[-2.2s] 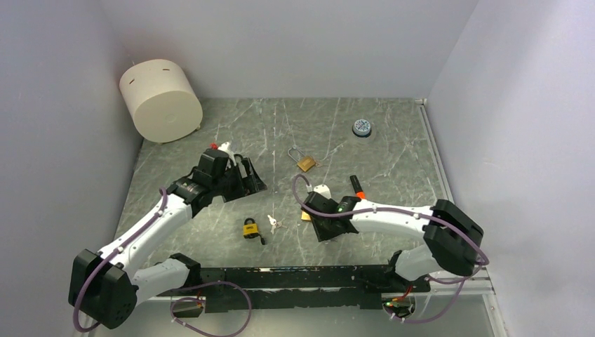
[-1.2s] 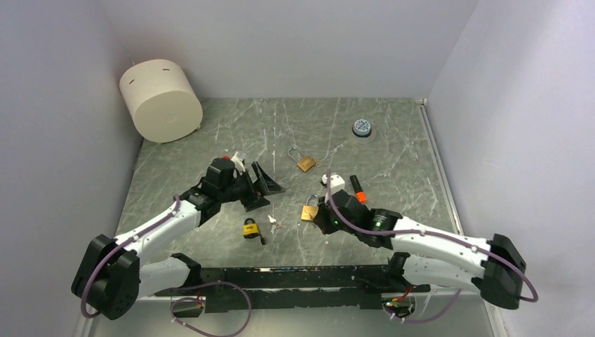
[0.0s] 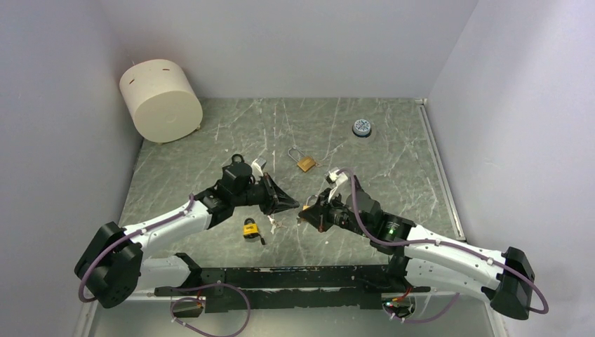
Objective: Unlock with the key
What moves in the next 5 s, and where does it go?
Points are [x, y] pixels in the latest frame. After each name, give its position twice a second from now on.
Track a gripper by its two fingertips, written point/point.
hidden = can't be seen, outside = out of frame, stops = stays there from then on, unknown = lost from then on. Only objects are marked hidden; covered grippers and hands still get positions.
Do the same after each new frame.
metal keys on a ring: [299, 218] [294, 204] hidden [291, 214] [291, 214] [291, 214] [290, 214] [288, 215] [287, 216] [312, 217] [340, 215]
robot's left gripper: [298, 204]/[298, 204] [297, 195]/[297, 195] [298, 194]/[298, 194] [295, 196]/[295, 196] [294, 195]/[294, 195] [283, 180]/[286, 195] [289, 192]/[290, 194] [288, 197]/[288, 197] [285, 190]/[287, 199] [259, 180]/[280, 179] [283, 202]/[307, 200]
robot's right gripper: [300, 212]/[301, 212] [293, 209]/[307, 200] [289, 201]/[294, 193] [290, 204]/[292, 198] [288, 204]/[288, 203] [290, 203]/[290, 203] [288, 204]/[288, 204] [286, 207]/[286, 205] [286, 207]/[286, 207] [309, 212]/[309, 212] [344, 213]/[344, 213]

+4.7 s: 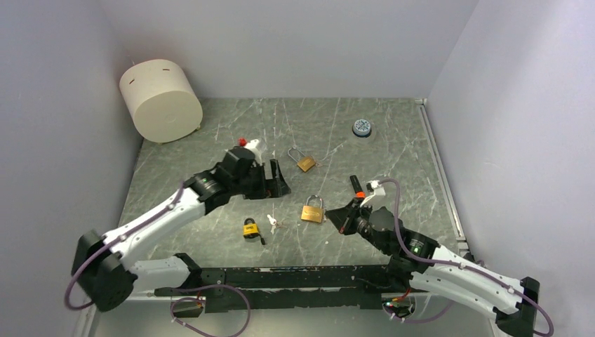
large brass padlock: [312, 210] [312, 210] [312, 210] [312, 210] [312, 210] [312, 210] [300, 206] [285, 201] stops
metal keys on a ring: [325, 217] [346, 215] [353, 218] [351, 217] [348, 217] [346, 218] [324, 220] [297, 220] stops
robot's left gripper: [267, 193]/[289, 191] [302, 207]/[325, 209] [299, 212]/[323, 215] [303, 213]/[320, 215] [301, 213]/[320, 216] [301, 214]/[319, 216] [276, 211]/[294, 210] [278, 206]/[295, 198] stops
robot's right gripper: [327, 212]/[327, 212] [352, 214]/[352, 214] [356, 217]/[356, 217] [352, 219]/[352, 219] [350, 218]/[350, 218] [349, 217]/[349, 217] [327, 220]/[327, 220] [298, 218]/[298, 218] [294, 216]/[294, 216] [294, 214]/[294, 214] [295, 219]/[295, 219]

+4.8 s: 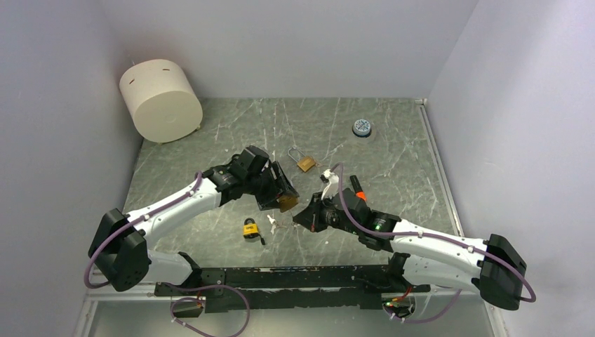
large brass padlock: [285, 198] [285, 197] [285, 197] [285, 196] [286, 195] [286, 193] [286, 193] [285, 192] [282, 189] [285, 184] [285, 179]
metal keys on a ring: [295, 221] [294, 220] [293, 218] [293, 217] [293, 214] [294, 210] [292, 206] [290, 202] [288, 200] [287, 195] [285, 199]
robot's left gripper: [282, 204]/[297, 195] [281, 203]/[296, 193] [281, 203]/[296, 193] [281, 203]/[295, 192] [284, 200]/[297, 189] [285, 200]/[298, 189] [284, 198]/[296, 186] [283, 199]/[295, 186] [280, 196]/[292, 183] [283, 189]/[294, 179] [280, 186]/[293, 181]
robot's right gripper: [294, 218]/[295, 218] [294, 216]/[294, 216] [293, 214]/[293, 214] [292, 213]/[293, 213] [295, 209]/[295, 209] [295, 207]/[295, 208] [294, 203]/[294, 203] [292, 199]/[292, 199] [288, 196]/[288, 196] [289, 193]/[289, 193] [294, 186]/[300, 189]

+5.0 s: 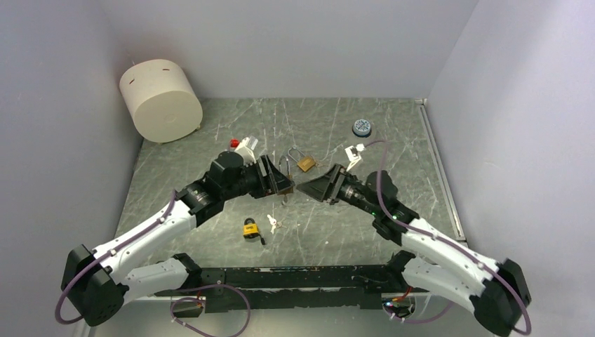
large brass padlock: [285, 179] [296, 190] [296, 194] [291, 194] [282, 193] [274, 190] [289, 185] [280, 183] [268, 175] stops
metal keys on a ring: [284, 200] [286, 218] [292, 222] [283, 222] [271, 219] [265, 210] [284, 198] [277, 195] [270, 189] stops
robot's left gripper: [280, 186]/[293, 182] [291, 197]/[298, 199] [296, 200]/[297, 205] [293, 200]/[295, 204] [269, 197]/[280, 199] [255, 196]/[273, 196] [282, 187]/[298, 187] [269, 185]/[286, 185] [255, 180]/[271, 178] [254, 176]/[277, 172] [252, 166]/[276, 161]
robot's right gripper: [298, 186]/[304, 186] [310, 181]/[319, 178] [298, 187]/[302, 178] [298, 175]/[298, 174] [304, 180]/[304, 180] [305, 173]/[311, 174] [313, 185]/[320, 187] [327, 190]/[333, 193] [320, 171]/[330, 174] [315, 164]/[323, 165] [316, 163]/[324, 161]

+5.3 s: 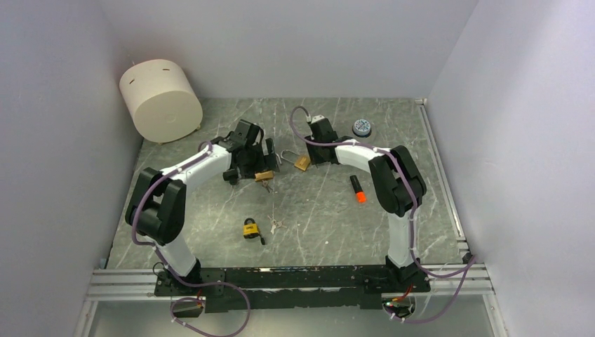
small metal keys on a ring: hidden hidden hidden [316, 176] [313, 180] [307, 188] [310, 195] stops
robot's left gripper: [256, 176]/[278, 170] [257, 175]/[279, 169] [256, 176]/[278, 170] [256, 177]/[278, 171] [261, 178]/[281, 169] [285, 192]/[294, 182] [303, 195]/[308, 195] [307, 202]/[312, 186] stops
robot's right gripper: [313, 160]/[322, 157] [306, 164]/[319, 159] [309, 168]/[317, 165] [310, 161]/[310, 161] [314, 168]/[314, 167] [310, 181]/[310, 181] [315, 188]/[315, 188] [315, 190]/[315, 190] [314, 195]/[314, 195] [313, 193]/[314, 193] [312, 189]/[312, 189]

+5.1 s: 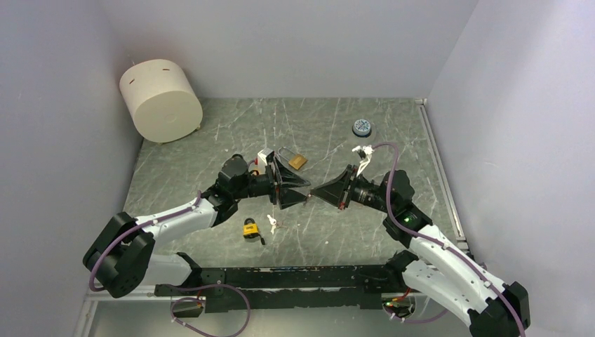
robot's left gripper: [307, 197]/[310, 183] [308, 194]/[309, 185] [307, 189]/[307, 183] [309, 186]/[309, 186] [302, 183]/[302, 183] [300, 182]/[300, 182] [303, 189]/[303, 189] [296, 183]/[301, 185] stops
robot's right gripper: [312, 190]/[312, 190] [311, 188]/[312, 188] [313, 196]/[314, 195] [312, 197]/[312, 196] [310, 200]/[317, 191] [308, 197]/[311, 190] [299, 200]/[299, 198] stops

